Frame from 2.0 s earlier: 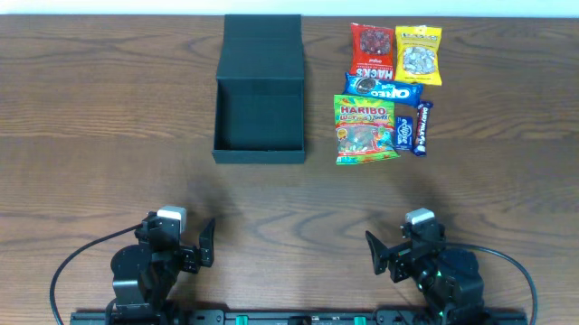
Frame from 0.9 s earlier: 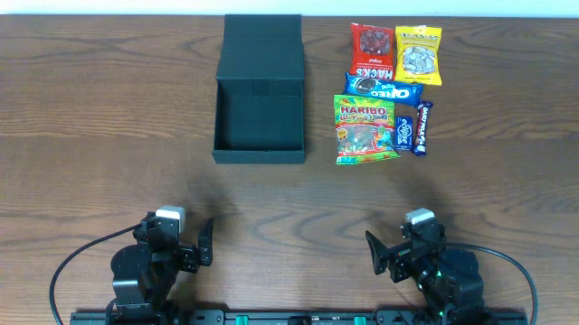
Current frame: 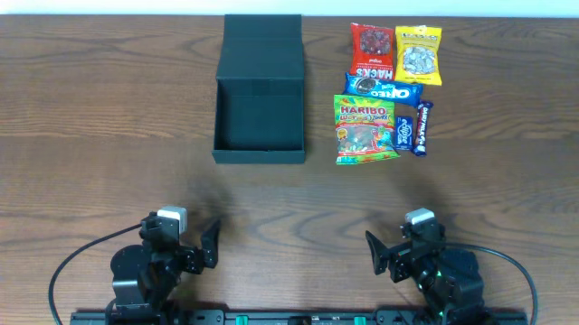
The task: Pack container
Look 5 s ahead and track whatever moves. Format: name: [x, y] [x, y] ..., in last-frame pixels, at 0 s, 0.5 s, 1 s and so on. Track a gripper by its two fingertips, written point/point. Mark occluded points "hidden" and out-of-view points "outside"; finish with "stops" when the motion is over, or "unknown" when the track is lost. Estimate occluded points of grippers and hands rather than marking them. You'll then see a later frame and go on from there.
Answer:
dark green box with hinged lid: [260, 89] [260, 89] [260, 89] [260, 89] [268, 94] [287, 98] [288, 98] [285, 96] stops
left gripper: [154, 213]/[219, 218] [183, 180]/[223, 194] [189, 124]/[228, 135] [204, 107]/[230, 114] [214, 113]/[228, 118] [231, 115]/[243, 119] [227, 112]/[247, 115] [217, 107]/[248, 110] [206, 103]/[248, 106] [200, 102]/[243, 105] [202, 109]/[246, 113]
right gripper: [366, 231]/[425, 217] [366, 231]/[425, 217] [366, 231]/[425, 217] [366, 231]/[425, 217] [366, 231]/[425, 217] [366, 231]/[425, 217] [367, 231]/[425, 216] [367, 230]/[425, 216] [367, 229]/[425, 216] [354, 213]/[393, 199] [357, 165]/[406, 154]

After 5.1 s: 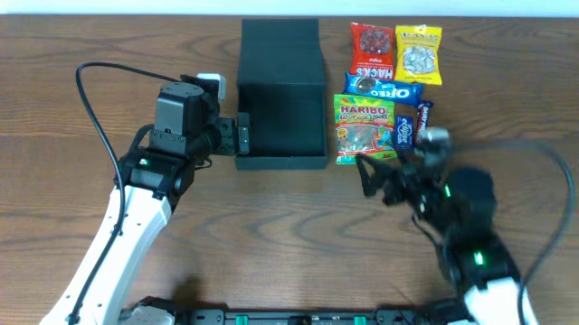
green Haribo bag: [365, 129] [367, 126] [368, 122] [358, 113] [324, 107] [278, 107] [271, 127] stops
left gripper: [203, 110]/[246, 115] [203, 112]/[246, 117] [203, 115]/[245, 119] [187, 121]/[234, 124] [161, 140]/[219, 142] [136, 166]/[204, 167] [130, 162]/[199, 162] [175, 112]/[226, 115] [190, 107]/[237, 109] stops
right gripper: [357, 155]/[409, 144] [358, 142]/[398, 135] [360, 130]/[388, 125] [353, 115]/[373, 112] [319, 111]/[336, 106] [270, 114]/[286, 105] [257, 107]/[291, 94] [385, 32]/[429, 38] [367, 42]/[403, 43] [350, 56]/[379, 48] [347, 79]/[368, 60]

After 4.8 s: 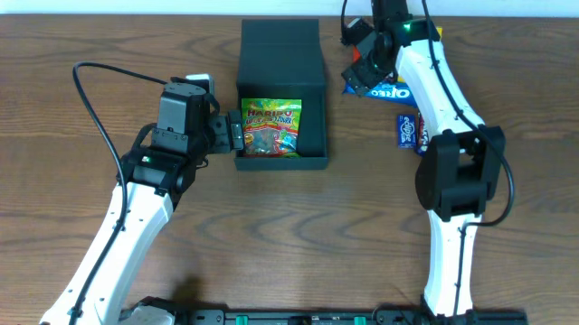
blue Oreo pack: [383, 89] [383, 89] [379, 90] [376, 85] [348, 89] [306, 112] [308, 124] stops
red Hacks candy bag: [372, 52] [372, 52] [372, 52] [372, 52] [372, 52] [372, 52] [372, 52] [372, 52] [372, 52] [355, 64] [333, 78]
left gripper: [192, 109]/[238, 112] [192, 109]/[238, 112] [192, 109]/[238, 112] [191, 112]/[237, 114] [189, 119]/[234, 121] [187, 126]/[231, 127] [187, 129]/[231, 130] [187, 129]/[231, 130] [187, 129]/[231, 130] [173, 133]/[224, 135] [156, 139]/[215, 141]
right gripper: [346, 74]/[367, 56] [349, 87]/[369, 67] [353, 84]/[367, 69] [356, 74]/[368, 62] [332, 68]/[348, 60] [292, 85]/[312, 82] [285, 84]/[316, 85] [338, 33]/[373, 36] [350, 46]/[373, 47] [332, 60]/[350, 59] [310, 71]/[326, 68]

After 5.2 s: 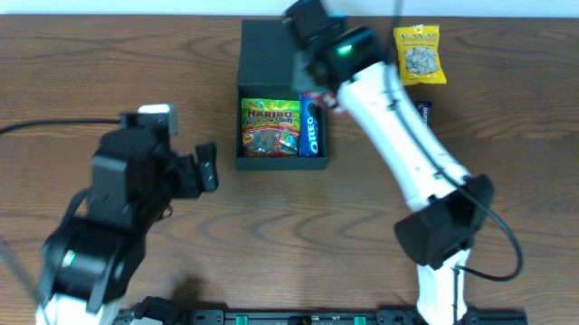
red Hacks candy bag: [326, 83] [269, 125] [269, 128] stops
yellow candy bag: [419, 55] [419, 55] [419, 55] [419, 55] [419, 55] [419, 55] [419, 55] [414, 54] [399, 52] [349, 77] [268, 124]
left gripper: [150, 141]/[212, 144] [114, 169]/[196, 168] [126, 161]/[201, 161] [134, 156]/[204, 156] [135, 161]/[204, 162] [143, 149]/[208, 149] [163, 124]/[218, 125] [170, 116]/[223, 117] [170, 116]/[223, 117] [162, 132]/[220, 133] [148, 161]/[216, 162]
right gripper: [302, 74]/[318, 70] [261, 107]/[280, 100] [283, 86]/[311, 80] [267, 122]/[290, 114] [246, 140]/[271, 128] [309, 67]/[340, 60] [388, 30]/[423, 30] [391, 50]/[418, 50] [381, 48]/[403, 48] [331, 75]/[350, 72] [246, 128]/[264, 120]

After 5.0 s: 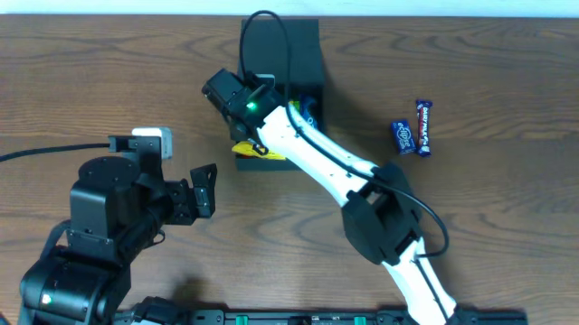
left gripper: [147, 162]/[215, 164] [146, 166]/[215, 168] [143, 165]/[211, 166] [141, 163]/[209, 165] [140, 163]/[208, 164] [140, 163]/[207, 164] [152, 151]/[213, 152] [173, 131]/[224, 131] [178, 121]/[228, 122] stops
right gripper: [241, 132]/[259, 123] [235, 122]/[268, 110] [244, 130]/[268, 118] [247, 137]/[265, 128] [247, 133]/[265, 124] [248, 133]/[266, 123] [303, 119]/[327, 113] [392, 95]/[425, 94] [413, 109]/[439, 109] [413, 112]/[434, 112] [414, 114]/[429, 114]

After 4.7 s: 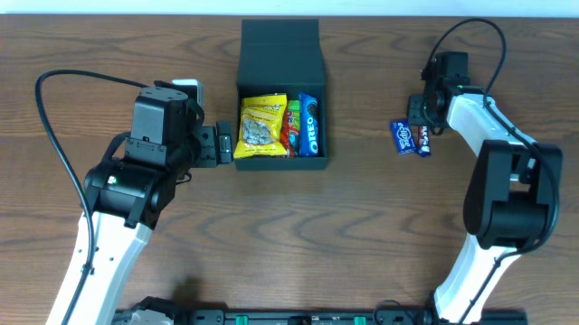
Dairy Milk chocolate bar: [423, 128] [422, 132] [359, 112] [304, 123] [295, 130] stops
small blue Eclipse pack: [403, 136] [403, 136] [403, 136] hidden [403, 136] [403, 136] [400, 139] [331, 108] [310, 118] [305, 121] [305, 121]
left gripper: [178, 120]/[228, 121] [178, 120]/[228, 121] [178, 123]/[227, 124] [178, 125]/[227, 126] [178, 125]/[227, 126] [178, 125]/[227, 126] [178, 125]/[227, 126] [178, 125]/[227, 126] [187, 108]/[221, 110] [193, 79]/[208, 84] [214, 74]/[220, 79]
right gripper: [413, 114]/[431, 114] [415, 115]/[428, 115] [351, 91]/[364, 89] [297, 96]/[310, 96] [353, 81]/[377, 82] [383, 115]/[411, 112] [388, 127]/[408, 125] [319, 94]/[340, 91] [331, 77]/[360, 76] [353, 62]/[371, 61] [342, 69]/[351, 66]

